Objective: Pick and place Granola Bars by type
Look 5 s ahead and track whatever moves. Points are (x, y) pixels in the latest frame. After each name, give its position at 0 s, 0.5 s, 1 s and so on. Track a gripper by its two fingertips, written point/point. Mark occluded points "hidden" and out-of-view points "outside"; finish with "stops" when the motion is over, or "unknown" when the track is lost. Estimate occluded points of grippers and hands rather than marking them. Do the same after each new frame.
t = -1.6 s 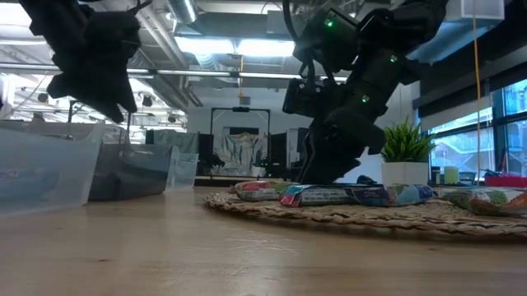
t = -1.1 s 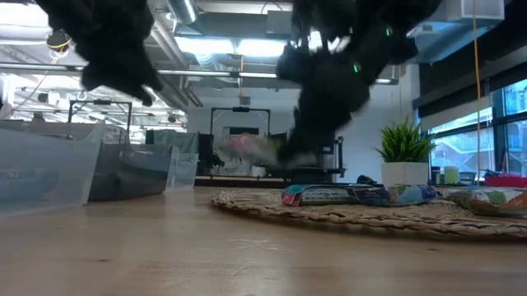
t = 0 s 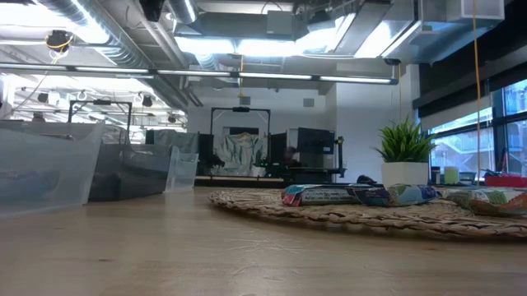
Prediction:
robot's left gripper: outside outside outside outside outside outside (149, 101)/(156, 95) (129, 138)/(137, 135) (130, 138)/(139, 135) (127, 139)/(142, 133) (124, 140)/(139, 134)
robot's right gripper: outside outside outside outside outside (245, 17)/(248, 42) (291, 72)/(288, 88) (312, 108)/(305, 119) (332, 144)/(315, 152) (325, 159)/(309, 164) (332, 204)/(314, 201)

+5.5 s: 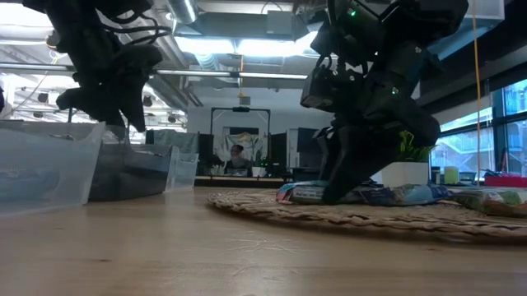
teal and red granola bar: (328, 193) (311, 167) (249, 29) hidden hidden hidden hidden hidden hidden hidden hidden
robot's left gripper: (128, 138)/(141, 132) (177, 82)/(184, 68) (197, 29)/(197, 10) outside outside outside outside outside outside outside outside
robot's right gripper: (327, 203)/(318, 202) (301, 173)/(296, 174) (252, 34)/(253, 39) outside outside outside outside outside outside outside outside

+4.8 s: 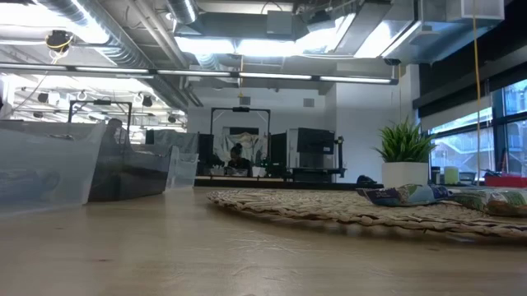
teal and red granola bar: hidden hidden hidden hidden hidden hidden (195, 56) (152, 113) (143, 122) (135, 131) (129, 140)
robot's left gripper: outside outside outside outside outside outside (195, 45)/(199, 37) (161, 99)/(165, 94) (135, 119)/(140, 115) (131, 126)/(136, 122) (130, 126)/(139, 121)
robot's right gripper: outside outside outside outside outside outside (303, 14)/(306, 37) (303, 20)/(307, 42) (294, 49)/(303, 62) (300, 49)/(304, 64) (357, 96)/(338, 104)

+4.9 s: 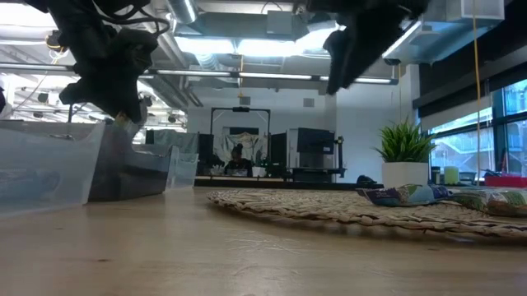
teal and red granola bar: (128, 138) (133, 146) (137, 153) stops
robot's left gripper: (131, 126)/(137, 121) (131, 127)/(143, 118) (131, 126)/(143, 117) (157, 112)/(167, 101) (205, 30)/(204, 12) outside outside outside outside outside outside
robot's right gripper: (342, 87)/(330, 95) (397, 157)/(364, 158) (408, 205)/(373, 200) (394, 204)/(379, 201) (355, 149)/(346, 150) outside outside outside outside outside outside

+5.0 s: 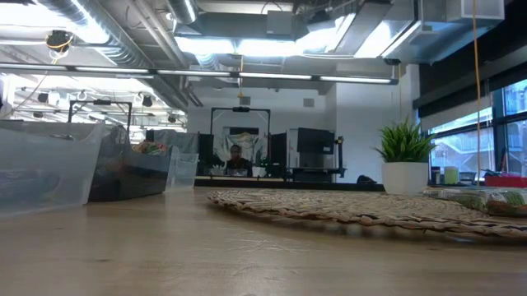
blue granola bar: hidden hidden hidden hidden (31, 82) (28, 103) (25, 123) (17, 159) (12, 181) stops
white and green granola bar: (478, 195) (478, 195) (478, 195) (478, 195) (478, 195) (478, 195) (478, 195) (478, 195) (478, 195) (467, 187) (450, 173)
robot's left gripper: outside outside outside outside outside outside outside outside outside (45, 90)/(55, 60) (78, 67)/(85, 32)
robot's right gripper: outside outside outside (356, 57)/(361, 73) (344, 58)/(352, 70) (342, 60)/(350, 72) (389, 107)/(405, 107) (446, 166)/(458, 158) (443, 193)/(456, 186) (461, 204)/(467, 200) (423, 176)/(427, 175)

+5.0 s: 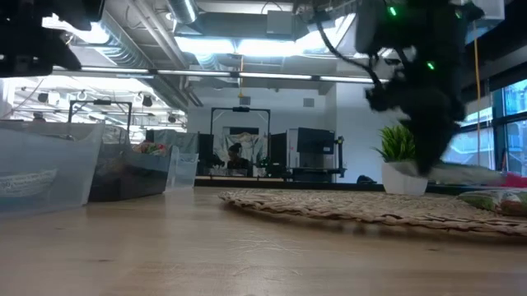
white and green granola bar: (450, 173) hidden hidden hidden hidden hidden hidden hidden (184, 12) (173, 56) (157, 121)
robot's left gripper: (78, 67)/(85, 32) (171, 35)/(174, 9) outside outside outside outside outside outside outside (195, 56)/(199, 52) (165, 119)/(170, 118)
robot's right gripper: (423, 176)/(427, 175) outside/(256, 8) outside outside outside outside outside outside outside outside/(303, 23) (339, 47)/(355, 74)

